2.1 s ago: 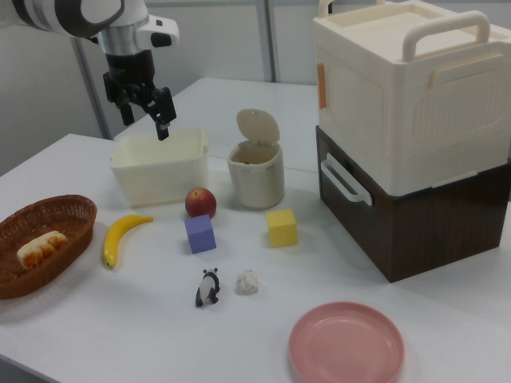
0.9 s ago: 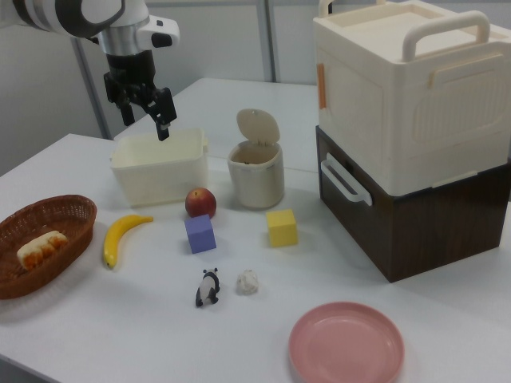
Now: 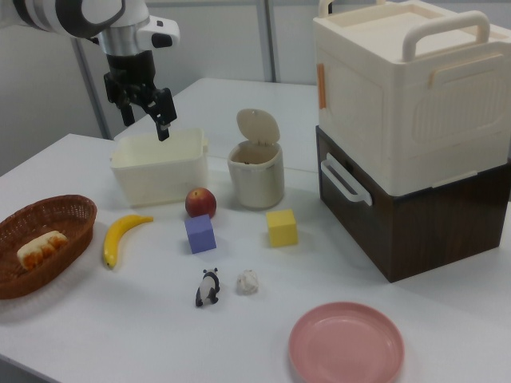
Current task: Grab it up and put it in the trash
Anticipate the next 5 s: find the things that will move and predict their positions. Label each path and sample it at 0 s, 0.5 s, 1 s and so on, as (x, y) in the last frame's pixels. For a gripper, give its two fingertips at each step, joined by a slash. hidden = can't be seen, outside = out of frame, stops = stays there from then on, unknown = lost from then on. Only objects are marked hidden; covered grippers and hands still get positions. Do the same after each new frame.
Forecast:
crumpled white paper ball: (248, 282) (248, 282) (248, 282) (248, 282) (248, 282) (248, 282) (248, 282) (248, 282) (248, 282) (248, 281) (249, 269)
gripper: (164, 139)/(133, 126) (164, 139)/(132, 126) (156, 151)/(124, 139) (196, 171)/(169, 157) (229, 232)/(211, 213) (247, 258)/(231, 238) (257, 269)/(240, 250) (259, 277)/(242, 258) (260, 286)/(243, 268) (260, 290)/(244, 273) (255, 285)/(251, 281)

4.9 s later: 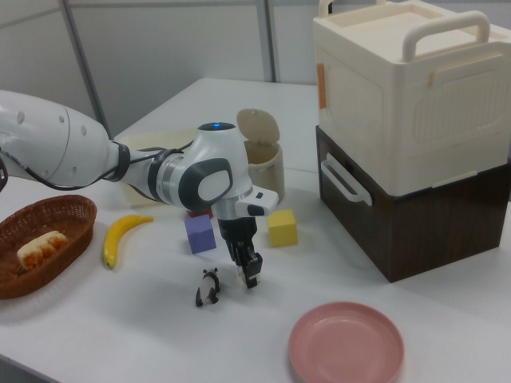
crumpled white paper ball: (248, 277) (257, 229) (264, 184) (262, 155) hidden hidden hidden hidden hidden hidden hidden
gripper: (255, 286)/(251, 282) (265, 261)/(261, 257) (270, 190)/(266, 186) (268, 153)/(263, 149) (265, 149)/(260, 145) (257, 151)/(252, 148) (260, 156)/(249, 148) (263, 158)/(241, 142) (254, 141)/(231, 125) (216, 153)/(189, 145) (166, 155)/(134, 150)

